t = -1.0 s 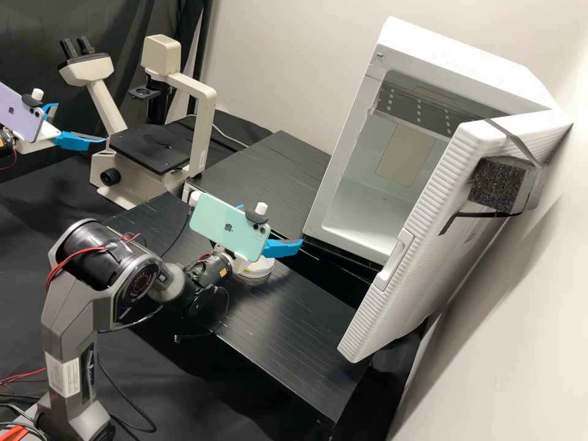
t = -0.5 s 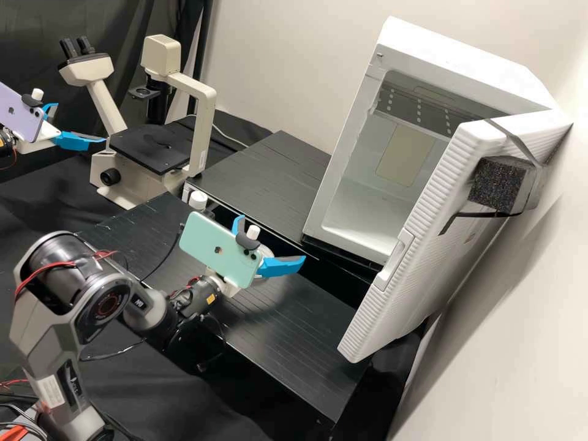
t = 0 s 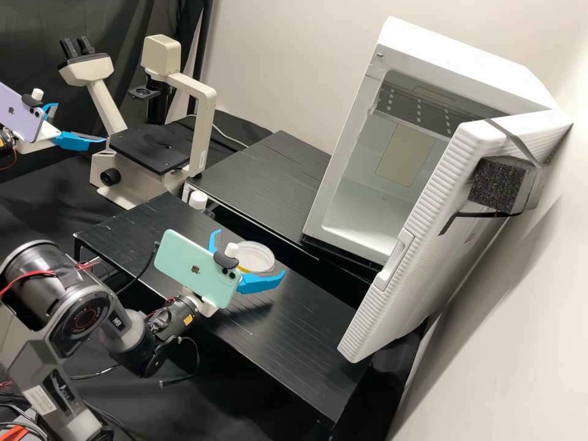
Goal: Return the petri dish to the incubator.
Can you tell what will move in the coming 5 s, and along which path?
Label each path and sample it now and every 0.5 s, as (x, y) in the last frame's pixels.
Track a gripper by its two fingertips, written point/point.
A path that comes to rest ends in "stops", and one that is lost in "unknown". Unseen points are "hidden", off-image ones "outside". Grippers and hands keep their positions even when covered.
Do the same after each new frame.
clear petri dish with yellow label: (252, 259) (252, 259) (252, 259) (251, 257) (249, 255) (249, 255) (306, 257) (366, 234) (391, 221) (404, 222) (400, 218)
robot's right gripper: (282, 276)/(219, 235) (272, 281)/(211, 245) (260, 270)/(228, 251) (260, 270)/(228, 252) (260, 271)/(228, 252) (261, 271)/(229, 252) (317, 280)/(287, 253) (383, 250)/(352, 224) (407, 234)/(377, 212) (417, 243)/(388, 221) (411, 233)/(383, 212)

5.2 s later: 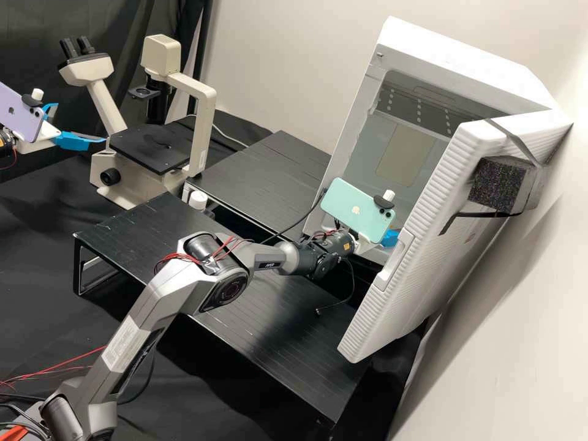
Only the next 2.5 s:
robot's right gripper: (408, 231)/(380, 210) (416, 246)/(365, 206) (416, 245)/(365, 206) (406, 243)/(352, 206) (397, 254)/(340, 206) (340, 270)/(283, 213)

